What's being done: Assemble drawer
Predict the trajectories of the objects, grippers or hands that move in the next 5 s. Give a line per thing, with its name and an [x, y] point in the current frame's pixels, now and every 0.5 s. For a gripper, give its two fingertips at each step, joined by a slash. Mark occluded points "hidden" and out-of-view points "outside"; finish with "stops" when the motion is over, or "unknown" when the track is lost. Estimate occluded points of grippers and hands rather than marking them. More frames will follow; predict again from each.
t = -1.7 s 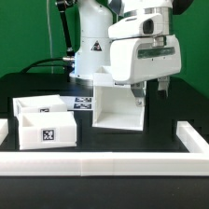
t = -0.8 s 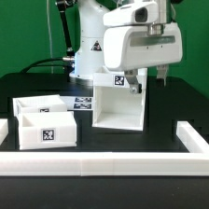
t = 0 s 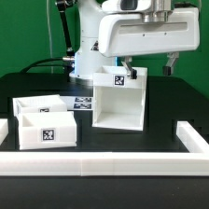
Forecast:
white drawer housing: [120, 98] [120, 98] [120, 98] [120, 98] [120, 98] [120, 98] [120, 99] [124, 103] [130, 111] [134, 115] [136, 115]
gripper: [136, 78]/[165, 75] [133, 62]/[166, 62] [130, 66]/[161, 67] [132, 75]/[161, 76] [138, 79]/[155, 80] [146, 80]/[148, 80] [146, 80]/[148, 80] [153, 85]/[155, 85] [162, 93]/[164, 93] [166, 95]/[168, 95] [168, 94]/[170, 94]

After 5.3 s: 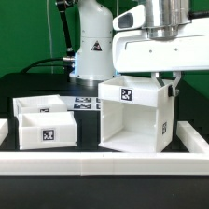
white drawer housing: [137, 114] [144, 113] [154, 112] [161, 114] [166, 119] [169, 122] stops
gripper: [169, 95]/[171, 95] [171, 95]/[173, 95] [175, 94]/[177, 94] [176, 98]/[177, 98] [184, 103]/[185, 103] [188, 107]/[189, 107] [184, 105]/[195, 109] [174, 95]/[196, 98] [152, 79]/[180, 77] [121, 72]/[159, 67] [115, 72]/[152, 68]

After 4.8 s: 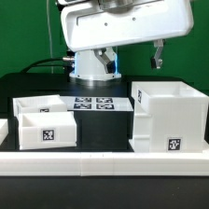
white drawer with knob: [47, 129] [47, 129] [47, 129] [47, 129] [47, 129] [47, 129] [47, 129] [47, 129] [47, 129] [50, 129] [59, 126]
gripper: [115, 71]/[152, 67] [97, 74]/[135, 69] [76, 77]/[113, 72] [67, 87]/[103, 81] [51, 104]/[85, 100] [51, 107]/[85, 102] [57, 120]/[89, 117] [56, 131]/[87, 127] [59, 131]/[83, 129] [72, 130]/[74, 130] [75, 130]/[77, 129]

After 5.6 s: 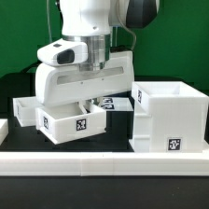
white drawer with knob: [71, 121] [77, 125] [85, 128] [93, 131] [101, 136] [108, 138] [111, 139] [114, 141] [118, 142] [120, 141] [122, 141]
gripper: [88, 119]/[90, 118] [88, 121]/[89, 121] [88, 123]/[89, 122] [90, 126]/[90, 125] [92, 129]/[92, 129] [100, 133]/[100, 132] [99, 134]/[99, 133] [101, 136]/[101, 135] [103, 136]/[103, 135] [105, 137]/[105, 136] [107, 137]/[107, 136]

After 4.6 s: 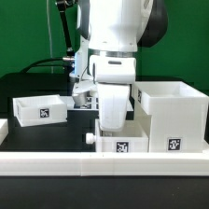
white drawer with knob: [121, 141] [122, 141] [121, 141] [120, 141] [121, 140] [121, 140] [116, 139] [116, 138] [119, 137] [121, 138] [122, 139]
gripper: [107, 137]/[106, 137] [107, 137]/[107, 136] [106, 137]/[106, 136] [105, 137]/[105, 136] [106, 137]/[106, 136] [106, 137]/[106, 136] [102, 137]/[102, 136] [101, 136]/[100, 135] [102, 134]/[101, 134] [103, 134]/[103, 134] [108, 135]/[108, 134]

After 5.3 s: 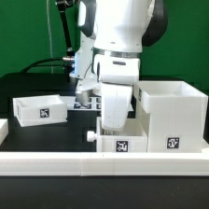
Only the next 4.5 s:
gripper: [108, 135]/[108, 134] [109, 135]/[109, 134] [105, 134]/[104, 133] [107, 134]/[107, 133] [107, 134]/[106, 134] [111, 134]/[111, 134] [114, 135]/[114, 134] [113, 136]/[113, 133] [114, 133]/[113, 121] [101, 111]/[101, 101]

